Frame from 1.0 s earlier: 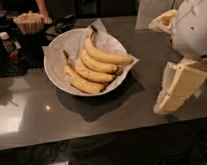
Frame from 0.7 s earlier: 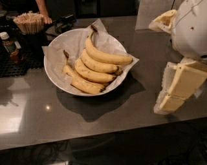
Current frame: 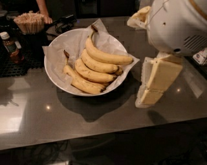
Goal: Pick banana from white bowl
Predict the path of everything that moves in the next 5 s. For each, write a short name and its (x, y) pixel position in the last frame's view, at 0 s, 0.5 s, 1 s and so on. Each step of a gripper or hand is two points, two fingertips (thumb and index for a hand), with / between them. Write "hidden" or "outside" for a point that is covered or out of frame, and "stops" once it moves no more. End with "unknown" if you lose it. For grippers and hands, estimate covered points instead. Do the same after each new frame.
robot gripper: (128, 24)/(141, 106) (104, 25)/(120, 100) (95, 32)/(110, 95) (104, 36)/(114, 86) (107, 39)/(115, 80) (107, 45)/(113, 75) (107, 55)/(110, 66) (111, 53)/(115, 67) (114, 53)/(119, 67) (114, 53)/(119, 68) (114, 53)/(119, 70)
human hand: (52, 22)/(49, 24) (50, 21)/(48, 25) (50, 20)/(47, 26) (50, 20)/(47, 27) (50, 21)/(46, 28) (51, 21)/(46, 28) (51, 21)/(46, 28) (51, 21)/(46, 28) (51, 21)/(46, 28) (49, 20)/(45, 26) (47, 20)/(44, 24)

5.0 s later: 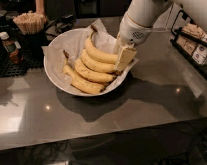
yellow banana: (104, 55) (104, 55) (105, 56) (105, 57) (105, 57) (105, 57) (104, 56) (101, 52) (103, 48) (109, 44) (112, 42)
robot gripper: (114, 53)/(119, 70) (114, 54)/(119, 70) (114, 55)/(120, 70) (115, 56)/(121, 70) (115, 57)/(121, 70) (114, 56)/(120, 69) (112, 54)/(117, 67) (106, 45)/(111, 59) (106, 36)/(110, 52) (111, 31)/(115, 49) (115, 29)/(118, 46)
human hand: (47, 20)/(44, 24) outside outside outside outside (51, 21)/(49, 23) stops

